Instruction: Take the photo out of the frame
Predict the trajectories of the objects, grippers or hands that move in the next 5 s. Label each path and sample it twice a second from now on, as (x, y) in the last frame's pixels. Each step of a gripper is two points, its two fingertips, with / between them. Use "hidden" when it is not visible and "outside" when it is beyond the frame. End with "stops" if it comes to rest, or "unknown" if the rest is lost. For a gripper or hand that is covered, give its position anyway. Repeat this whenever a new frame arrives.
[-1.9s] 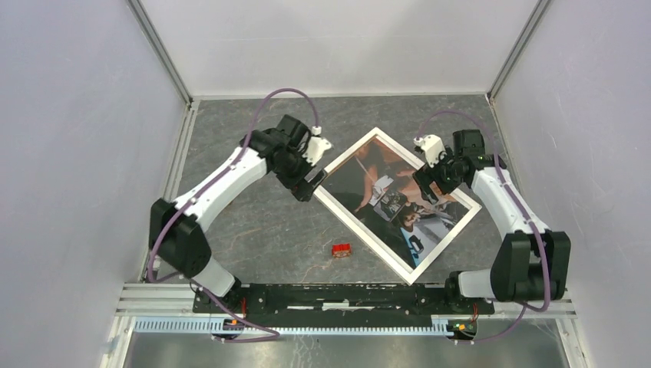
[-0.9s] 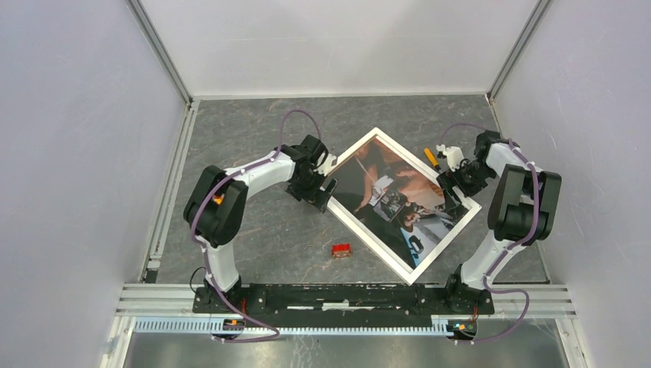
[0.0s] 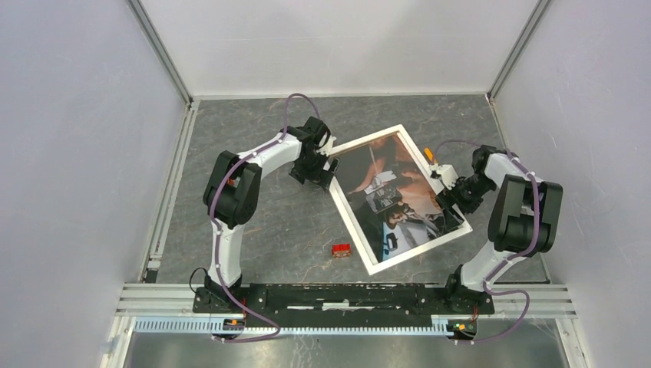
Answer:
wooden picture frame with photo: (392, 196) (381, 194) (371, 193) (367, 195) (365, 194) (365, 194) (365, 194) (364, 183) (361, 166) (358, 160) (355, 161)
small red brick: (341, 250) (326, 250) (314, 249) stops
orange-handled screwdriver: (432, 161) (433, 161) (435, 161) (442, 163) hidden (462, 174) stops
robot's left gripper: (306, 183)/(328, 192) (303, 181)/(326, 189) (295, 177)/(318, 186) (293, 168)/(315, 178) (291, 148)/(313, 154) (276, 178)/(300, 186) (276, 198)/(298, 207) (278, 194)/(297, 203) (276, 139)/(296, 150) (262, 148)/(286, 154) (272, 176)/(294, 178)
robot's right gripper: (446, 228)/(458, 215) (434, 247)/(441, 232) (421, 259)/(424, 245) (396, 264)/(401, 253) (328, 218)/(332, 203) (351, 172)/(359, 151) (396, 163)/(410, 148) (421, 154)/(439, 142) (421, 155)/(438, 145) (414, 148)/(432, 141) (405, 153)/(421, 147)

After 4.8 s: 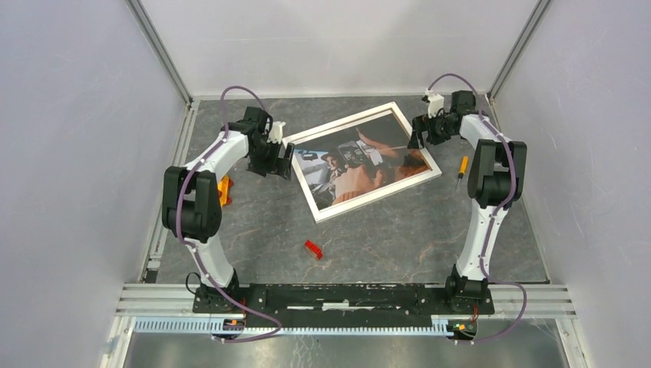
wooden picture frame with photo: (358, 160) (352, 163) (347, 165) (347, 166) (347, 166) (346, 166) (343, 168) (341, 171) (343, 172) (342, 169) (347, 160)
robot's left gripper: (267, 175)/(290, 178) (279, 177)/(300, 177) (280, 166)/(300, 170) (332, 172)/(344, 193) (347, 193)/(355, 216) (354, 203)/(355, 208) (351, 205)/(352, 209) (350, 207)/(351, 211) (352, 208)/(353, 213) (351, 208)/(352, 212) (354, 167)/(362, 195)
robot's right gripper: (409, 146)/(426, 140) (402, 171)/(417, 165) (408, 189)/(423, 184) (416, 175)/(432, 171) (418, 172)/(434, 169) (416, 174)/(433, 172) (409, 177)/(422, 182) (399, 186)/(403, 199) (394, 184)/(396, 196) (395, 191)/(395, 193) (400, 173)/(401, 176)

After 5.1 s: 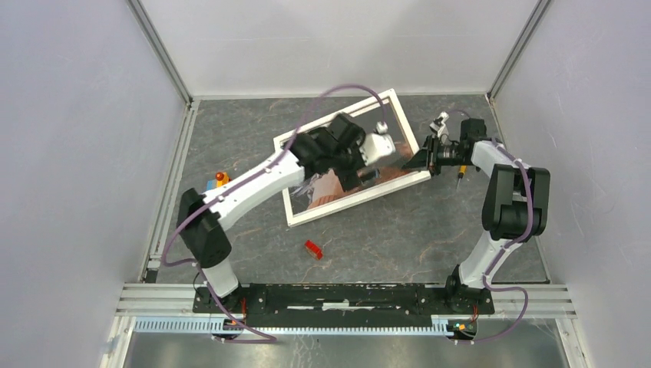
wooden picture frame with photo: (348, 158) (371, 111) (379, 85) (366, 106) (352, 140) (354, 149) (356, 156) (357, 160) (357, 163) (354, 168) (352, 173)
robot's left gripper: (348, 153)/(359, 182) (301, 121)/(324, 140) (267, 111)/(295, 120) (249, 117)/(278, 121) (245, 141)/(272, 142) (251, 158)/(277, 159) (255, 161)/(280, 162) (270, 162)/(294, 164) (297, 154)/(316, 158) (304, 168)/(314, 170) (298, 190)/(302, 191)
robot's right gripper: (402, 168)/(404, 170) (420, 133)/(423, 132) (445, 106)/(450, 101) (397, 142)/(400, 135) (386, 177)/(387, 170) (384, 182)/(385, 176) (384, 220)/(386, 198) (380, 199)/(390, 172) (396, 168)/(414, 155) (395, 171)/(411, 164) (391, 182)/(403, 176)

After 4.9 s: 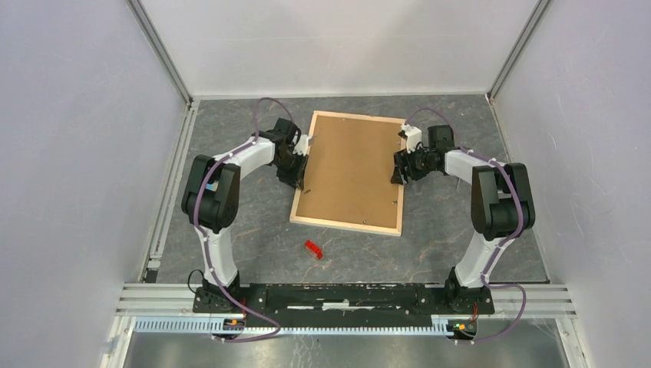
orange-handled screwdriver: (463, 171) (463, 171) (463, 171) (463, 171) hidden (456, 169) (406, 143) (366, 154) (345, 158) (339, 157) (336, 155)
robot's left gripper: (299, 188)/(303, 189) (298, 197)/(302, 198) (284, 175)/(307, 182) (266, 138)/(293, 146) (262, 135)/(291, 143) (266, 128)/(295, 135) (305, 131)/(325, 139) (329, 153)/(342, 154) (340, 162)/(348, 161) (341, 158)/(346, 155) (343, 157)/(345, 155)
robot's right gripper: (391, 181)/(404, 175) (391, 186)/(403, 179) (431, 164)/(450, 160) (457, 167)/(474, 168) (452, 179)/(465, 180) (459, 180)/(459, 180) (421, 146)/(421, 146) (370, 157)/(370, 157) (356, 160)/(356, 160) stops

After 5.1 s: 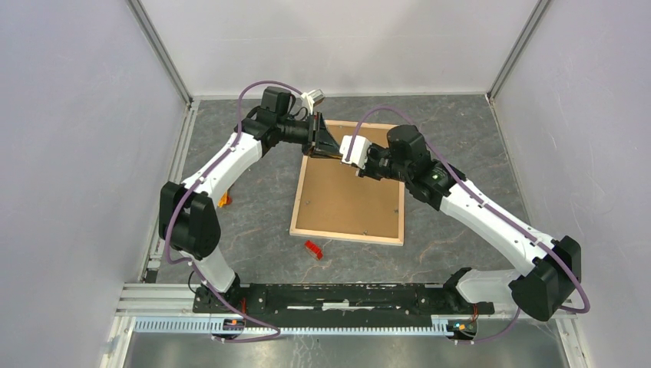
orange-handled screwdriver: (336, 155) (335, 157) (334, 156) (328, 155) (301, 148) (296, 141) (298, 143) (302, 133) stops
robot's left gripper: (343, 156)/(345, 155) (341, 159)/(344, 156) (340, 160)/(344, 157) (332, 157)/(335, 157) (301, 150)/(304, 151) (293, 145)/(297, 147) (296, 148)/(300, 150) (300, 135)/(303, 137) stops
robot's right gripper: (352, 159)/(352, 159) (353, 159)/(353, 159) (351, 160)/(351, 160) (364, 161)/(379, 136) (392, 165)/(411, 155) (395, 172)/(412, 165) (394, 179)/(403, 176) stops

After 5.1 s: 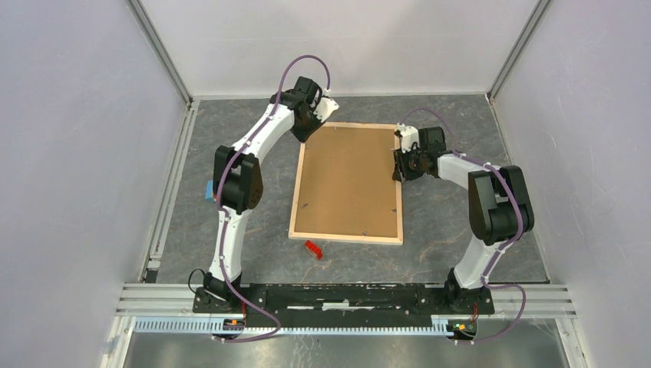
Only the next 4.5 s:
wooden picture frame with photo: (349, 183) (349, 183) (349, 183) (349, 183) (349, 183) (349, 183) (364, 178) (384, 170) (389, 168) (389, 168)
orange-handled screwdriver: (304, 136) (305, 137) (307, 139) (309, 141) (311, 141) (318, 142) (316, 141) (312, 143) (304, 142) (294, 140)
robot's left gripper: (302, 138)/(304, 141) (305, 140)/(307, 143) (306, 143)/(308, 146) (308, 143)/(310, 147) (311, 143)/(313, 146) (318, 144)/(321, 146) (315, 142)/(318, 145) (309, 146)/(312, 149) (302, 144)/(306, 146) (287, 142)/(291, 143)
robot's right gripper: (393, 178)/(399, 175) (393, 178)/(399, 175) (393, 178)/(399, 175) (393, 178)/(399, 175) (393, 178)/(399, 175) (393, 178)/(399, 175) (406, 167)/(410, 165) (425, 141)/(432, 135) (381, 135)/(396, 123) (341, 169)/(354, 158)

